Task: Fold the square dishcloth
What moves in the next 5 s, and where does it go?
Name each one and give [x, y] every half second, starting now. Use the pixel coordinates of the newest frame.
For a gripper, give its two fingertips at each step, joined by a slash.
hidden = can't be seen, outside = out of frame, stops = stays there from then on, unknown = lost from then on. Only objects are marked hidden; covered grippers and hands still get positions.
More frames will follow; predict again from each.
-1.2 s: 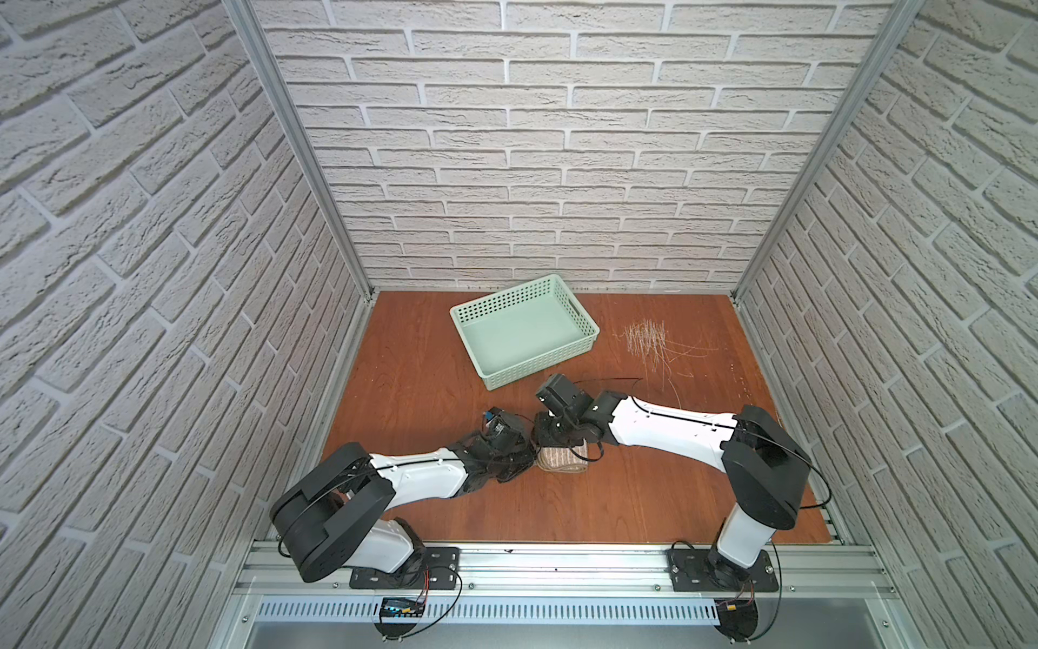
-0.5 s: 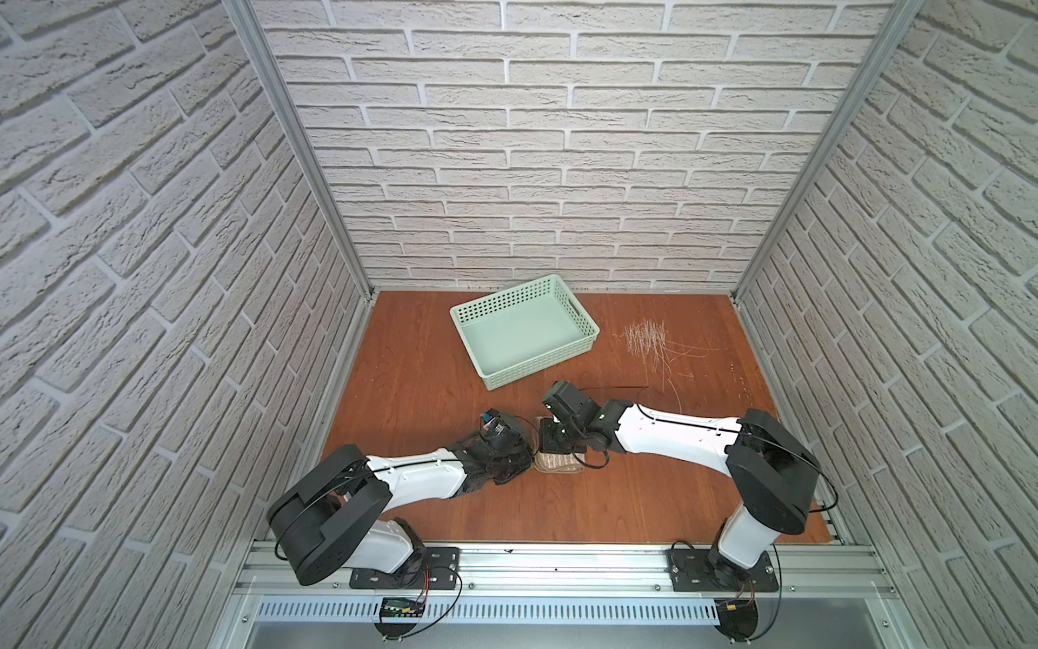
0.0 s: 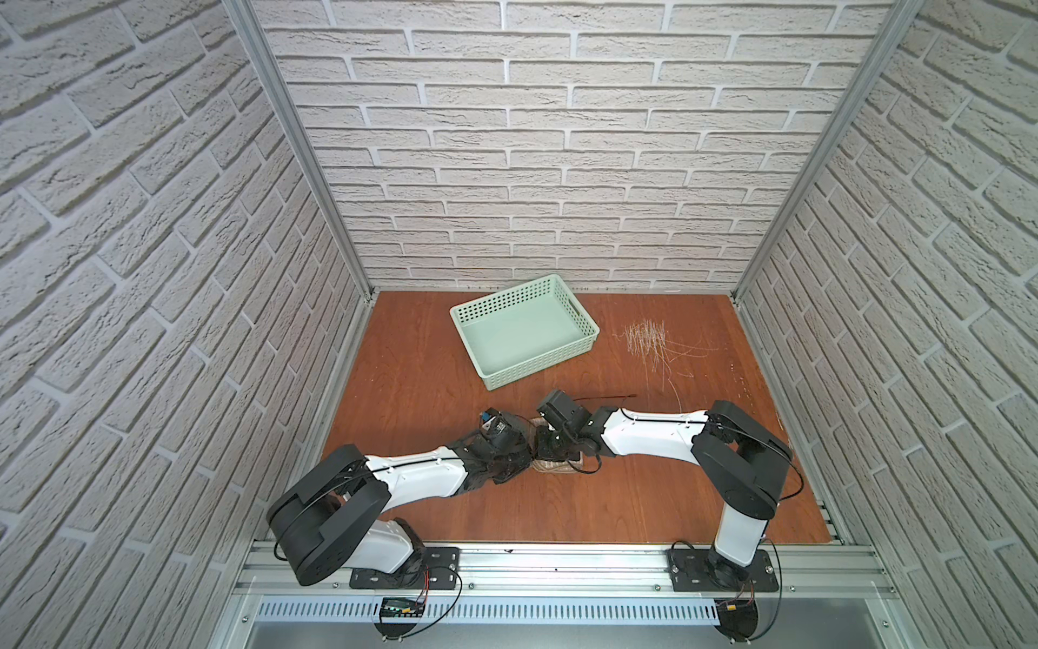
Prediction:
robot's left gripper: [531, 456]/[531, 455] [518, 451]/[522, 448] [518, 435]/[520, 434] [532, 418]/[533, 418] [543, 422]/[543, 422] [533, 415]/[533, 415] [532, 410]/[533, 410] [543, 422]/[544, 422] [534, 458]/[534, 458] [529, 455]/[530, 455] [523, 433]/[532, 430]
robot's right gripper: [536, 452]/[537, 453] [533, 452]/[534, 452] [531, 437]/[535, 437] [557, 446]/[561, 446] [572, 464]/[576, 465] [569, 467]/[572, 468] [576, 468]/[582, 468] [582, 434]/[589, 434] [561, 429]/[566, 429] [559, 430]/[564, 430] [565, 406]/[583, 404]

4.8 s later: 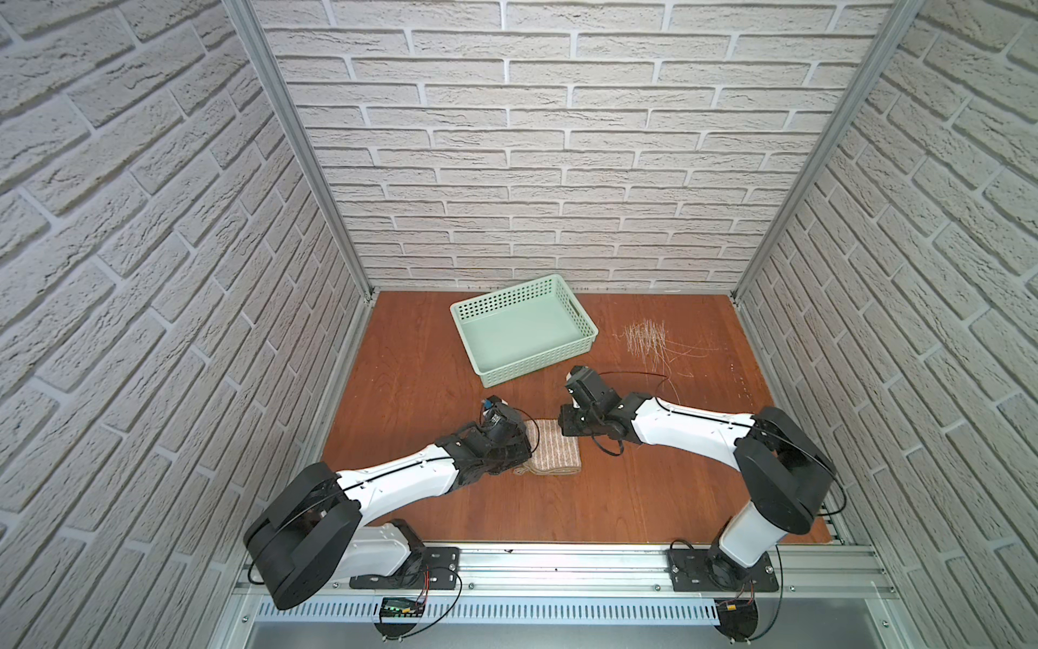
robot's left gripper: [528, 448]/[531, 447] [490, 423]/[515, 413] [427, 419]/[463, 399] [386, 413]/[422, 387] [369, 407]/[404, 381] [373, 393]/[410, 373] [376, 392]/[413, 374] [379, 394]/[417, 378] [381, 400]/[420, 387] [391, 394]/[430, 386] [400, 382]/[437, 378]
robot's right gripper: [559, 421]/[569, 421] [589, 390]/[625, 388] [662, 382]/[709, 389] [691, 379]/[738, 388] [700, 384]/[743, 397] [693, 387]/[734, 398] [678, 375]/[716, 382] [665, 383]/[701, 385] stops

